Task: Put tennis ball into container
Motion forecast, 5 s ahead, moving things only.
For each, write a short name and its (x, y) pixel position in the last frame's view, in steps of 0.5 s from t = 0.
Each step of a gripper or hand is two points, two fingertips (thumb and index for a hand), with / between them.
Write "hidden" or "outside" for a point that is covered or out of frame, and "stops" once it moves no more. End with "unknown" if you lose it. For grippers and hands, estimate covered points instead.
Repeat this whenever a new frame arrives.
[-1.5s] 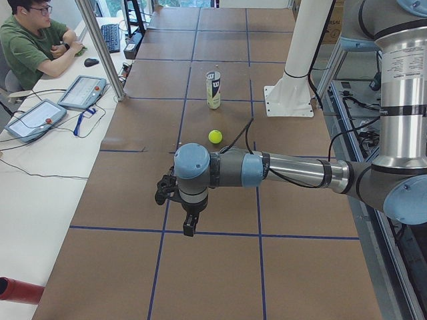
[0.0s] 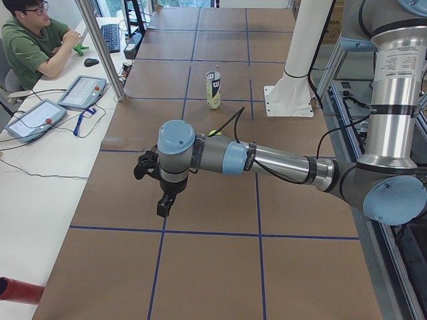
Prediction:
yellow tennis ball: (215, 137) (215, 137) (215, 137) (215, 137) (215, 137) (215, 137) (215, 137) (215, 137) (215, 137) (214, 133) (213, 125)
black eyeglasses: (39, 9) (40, 13) (41, 18) (42, 23) (45, 27) (48, 33) (53, 37) (59, 31) (65, 24) (71, 22) (77, 25)
human hand on the left: (75, 33)/(79, 35) (59, 29)/(63, 28) (44, 24)/(46, 21) (34, 22)/(36, 17) (42, 25)/(45, 21) (55, 28)/(59, 25) (73, 31)/(78, 29) (74, 33)/(80, 33) (76, 35)/(82, 38) (71, 38)/(76, 40) (58, 41)/(61, 40)
human hand on the right: (55, 47)/(51, 52) (55, 48)/(52, 52) (55, 49)/(52, 53) (55, 49)/(53, 54) (57, 50)/(55, 54) (58, 50)/(55, 54) (59, 48)/(56, 50) (67, 40)/(66, 41) (74, 32)/(76, 31) (79, 28)/(83, 27) (81, 29)/(85, 30)
robot's left gripper: (166, 213)/(178, 191) (166, 195)/(177, 175) (181, 162)/(186, 144) (198, 137)/(198, 122) (207, 136)/(206, 123) (211, 138)/(209, 126) (214, 142)/(213, 129) (215, 144)/(214, 132) (216, 146)/(215, 133) (216, 142)/(215, 133) (214, 132)/(214, 123)

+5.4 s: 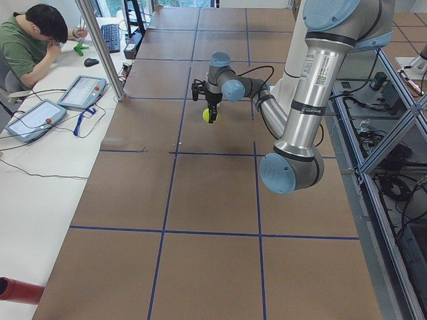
yellow tennis ball: (209, 115) (211, 96) (212, 78) (212, 68) (211, 68) (211, 70) (212, 75) (213, 79) stops
robot's left gripper: (210, 119)/(209, 110) (212, 93)/(210, 84) (214, 78)/(211, 70) (215, 75)/(212, 67) (214, 75)/(211, 68) (215, 76)/(211, 68) (215, 78)/(211, 68) (206, 96)/(206, 83) (179, 130)/(186, 116) (159, 183)/(172, 166) (177, 229)/(187, 206)

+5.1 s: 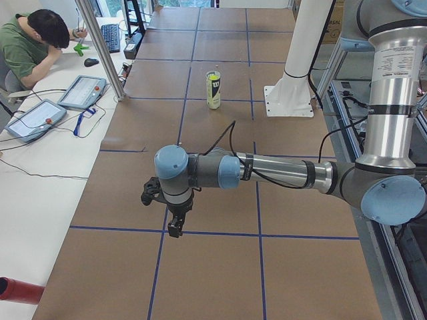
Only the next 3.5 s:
black eyeglasses: (81, 25) (81, 25) (81, 25) (80, 25) (80, 25) (71, 21) (61, 16) (40, 12)
human hand on the left: (51, 47)/(55, 45) (50, 48)/(54, 45) (50, 48)/(53, 45) (49, 47)/(53, 45) (49, 47)/(52, 44) (58, 46)/(63, 47) (69, 46)/(75, 50) (79, 46)/(85, 49)
human hand on the right: (81, 29)/(86, 30) (81, 29)/(86, 30) (81, 29)/(86, 29) (81, 29)/(86, 29) (81, 29)/(85, 29) (74, 26)/(78, 24) (65, 23)/(69, 20) (45, 11)/(45, 7)
robot's left gripper: (180, 233)/(189, 210) (182, 240)/(191, 216) (183, 241)/(191, 217) (186, 239)/(193, 215) (186, 239)/(194, 215) (186, 239)/(193, 214) (185, 237)/(193, 213) (184, 236)/(193, 211)

